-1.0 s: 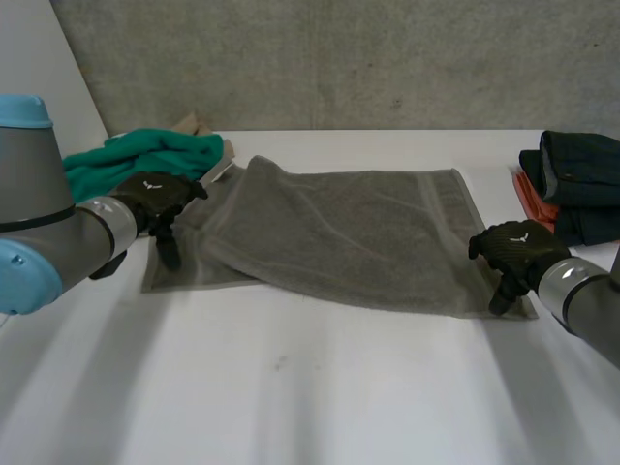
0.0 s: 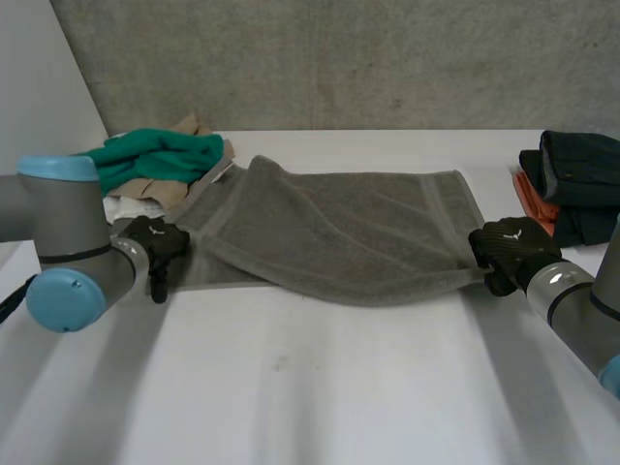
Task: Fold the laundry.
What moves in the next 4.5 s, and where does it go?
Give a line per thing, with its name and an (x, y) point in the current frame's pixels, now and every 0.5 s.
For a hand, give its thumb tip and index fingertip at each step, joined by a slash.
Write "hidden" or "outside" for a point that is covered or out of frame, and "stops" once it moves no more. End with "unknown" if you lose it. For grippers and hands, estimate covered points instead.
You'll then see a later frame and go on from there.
gray towel: (335, 234) (337, 236) (339, 236) (366, 272) (373, 269) (373, 269) (373, 271) (363, 280) (357, 238) (329, 129)
left gloved robot hand: (160, 300)/(187, 246) (165, 292)/(197, 249) (167, 271)/(192, 244) (119, 327)/(169, 281) (190, 323)/(214, 283) (195, 312)/(223, 271) (197, 294)/(221, 268) (128, 315)/(166, 281) (111, 212)/(140, 185) (105, 93)/(126, 82)
right gloved robot hand: (493, 290)/(481, 266) (487, 296)/(474, 274) (486, 297)/(472, 276) (542, 371)/(500, 346) (517, 283)/(507, 268) (517, 286)/(508, 270) (503, 293)/(494, 277) (531, 325)/(505, 303) (548, 228)/(527, 208) (542, 126)/(529, 103)

